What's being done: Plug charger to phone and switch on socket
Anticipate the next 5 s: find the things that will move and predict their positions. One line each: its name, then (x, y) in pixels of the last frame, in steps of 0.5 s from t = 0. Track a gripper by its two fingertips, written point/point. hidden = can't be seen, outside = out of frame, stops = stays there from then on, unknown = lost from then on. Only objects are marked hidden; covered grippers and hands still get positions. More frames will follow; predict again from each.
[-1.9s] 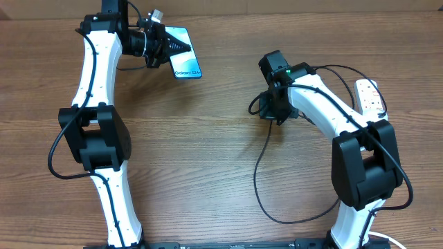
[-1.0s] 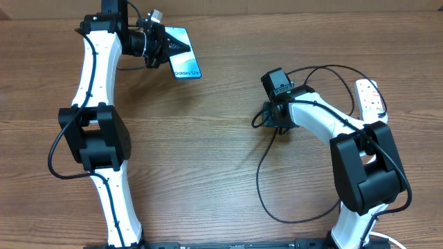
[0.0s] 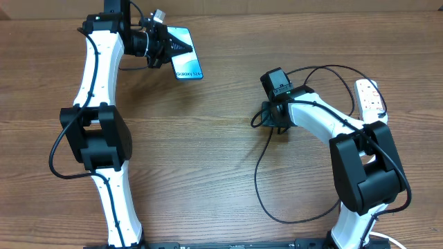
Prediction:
Galaxy S24+ smartphone: (184, 53) (184, 53) (186, 42) (192, 38) (204, 33) (216, 32) (218, 32) (218, 30) (215, 29) stops
black charger cable plug: (273, 124) (274, 124) (254, 111) (230, 90) (221, 79) (219, 73) (218, 71) (218, 71) (218, 70) stops
robot's left gripper: (188, 51)/(189, 50) (188, 51)/(189, 50) (194, 37)/(194, 37) (200, 31)/(200, 31) (215, 27)/(215, 27) (225, 27)/(225, 27) (227, 27)/(227, 27) (227, 26)/(227, 26) (223, 25)/(223, 25) stops
robot's right gripper: (275, 120)/(276, 120) (276, 120)/(276, 120) (252, 109)/(252, 109) (227, 87)/(227, 87) (219, 77)/(219, 77) (219, 74)/(219, 74) (219, 72)/(219, 72) (219, 72)/(219, 72) (219, 71)/(219, 71) (218, 68)/(218, 68) (218, 66)/(218, 66)

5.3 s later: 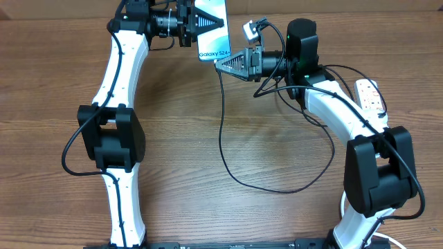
Galaxy S24+ smartphone: (212, 27) (213, 27) (217, 29) (218, 30) (199, 36) (182, 44) (172, 54) (167, 57) stops
black charger cable plug: (217, 66) (219, 66) (221, 67) (224, 88) (224, 88) (224, 88) (224, 88) (224, 88) (224, 88) (250, 103) (265, 113)
robot's left gripper: (222, 25)/(222, 25) (219, 22)/(219, 22) (226, 25)/(226, 25) (226, 25)/(226, 25) (200, 28)/(200, 28) (189, 40)/(189, 40) (175, 53)/(175, 53) (169, 55)/(169, 55) stops
robot's right gripper: (218, 65)/(218, 65) (217, 59)/(217, 59) (220, 42)/(222, 47) (226, 48)/(230, 59) (234, 91)/(236, 91) (236, 63)/(247, 66) (222, 87)/(232, 86) (221, 89)/(229, 89) (224, 89)/(229, 89) (254, 111)/(254, 111) (257, 117)/(268, 114)

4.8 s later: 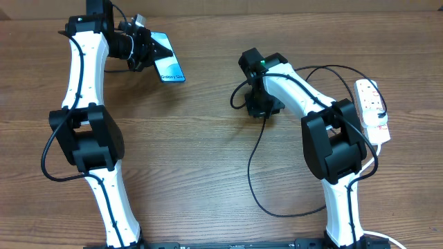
Galaxy S24+ smartphone: (167, 57) (167, 58) (166, 58) (166, 58) (165, 58) (165, 58) (165, 58) (166, 56) (171, 46) (184, 36) (197, 26)
black charger cable plug: (265, 113) (265, 113) (265, 113) (265, 113) (265, 113) (265, 113) (265, 113) (263, 115) (251, 116) (230, 98) (210, 80)
robot's left gripper: (169, 56)/(169, 56) (169, 56)/(170, 56) (169, 57)/(169, 57) (169, 57)/(169, 56) (169, 57)/(169, 57) (169, 57)/(169, 57) (169, 57)/(169, 57) (169, 57)/(169, 57) (176, 39)/(176, 39) (188, 29)/(188, 29) (206, 22)/(206, 22)
robot's right gripper: (260, 116)/(267, 114) (259, 122)/(271, 121) (258, 104)/(273, 103) (265, 121)/(277, 122) (262, 120)/(268, 120) (262, 120)/(266, 120) (264, 118)/(267, 118) (266, 116)/(266, 116) (243, 115)/(243, 115) (215, 98)/(215, 98) (211, 84)/(211, 84)

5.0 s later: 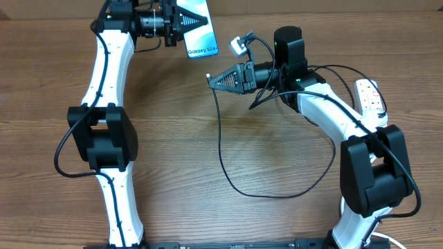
Galaxy S24+ smartphone: (197, 26) (200, 27) (204, 29) (210, 31) (210, 32) (209, 32) (209, 32) (207, 31) (205, 30) (202, 28) (200, 27)
black charger cable plug: (210, 80) (209, 76) (210, 73) (212, 70) (213, 69) (213, 69) (214, 68) (214, 67) (212, 65) (210, 65) (207, 64)
robot's left gripper: (206, 22)/(206, 22) (211, 24)/(211, 24) (212, 25)/(212, 24) (218, 26)/(218, 26) (219, 26)/(219, 26) (219, 28)/(219, 28) (217, 28)/(217, 28) (217, 28)/(217, 28) (214, 26)/(214, 26) (210, 25)/(210, 25) (209, 25)/(209, 25)
robot's right gripper: (211, 84)/(211, 84) (211, 80)/(211, 80) (211, 76)/(211, 76) (213, 73)/(213, 73) (213, 76)/(213, 76) (214, 74)/(214, 74) (215, 72)/(215, 72) (217, 71)/(217, 71) (216, 68)/(216, 68) (210, 66)/(210, 66) (208, 65)/(208, 65)

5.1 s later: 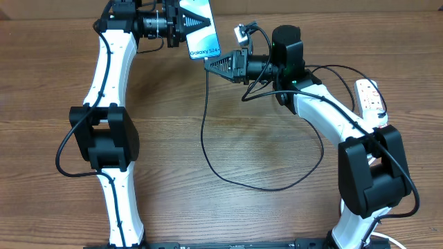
Galaxy S24+ smartphone: (199, 27) (207, 31) (214, 35) (217, 39) (216, 44) (215, 48) (215, 47) (215, 47) stops
black charger cable plug: (206, 64) (212, 68) (217, 73) (220, 77) (218, 81) (217, 84) (218, 83) stops
robot's left gripper: (209, 25)/(209, 25) (212, 29)/(212, 29) (216, 31)/(216, 31) (225, 32)/(225, 32) (224, 39)/(224, 39) (223, 45)/(223, 45) (224, 44)/(224, 44) stops
robot's right gripper: (207, 65)/(207, 65) (211, 66)/(211, 66) (216, 56)/(219, 59) (238, 70)/(236, 74) (237, 77)/(234, 79) (225, 86)/(227, 89) (219, 84)/(219, 85) (219, 83)/(219, 85) (217, 85)/(217, 86) stops

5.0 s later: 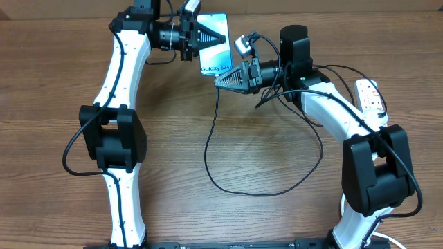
Galaxy S24+ smartphone: (214, 44) (211, 46) (213, 47) (215, 48) (216, 48) (206, 68) (222, 92) (218, 98) (216, 100) (215, 104) (213, 107)
black charger cable plug: (217, 80) (216, 81) (218, 83) (219, 86) (219, 89) (207, 104) (218, 122) (214, 127) (213, 129) (212, 132) (209, 133)
robot's left gripper: (224, 41)/(224, 41) (222, 44)/(222, 44) (221, 44)/(221, 43) (229, 48)/(229, 48) (225, 46)/(225, 46) (214, 70)/(214, 70) (226, 92)/(226, 92) (219, 98)/(219, 98) (219, 101)/(219, 101) (215, 104)/(221, 103) (207, 107)/(219, 106)
robot's right gripper: (216, 83)/(216, 83) (216, 83)/(216, 83) (215, 81)/(215, 81) (220, 61)/(224, 71) (247, 69)/(250, 80) (245, 106)/(264, 114) (246, 122)/(271, 124) stops

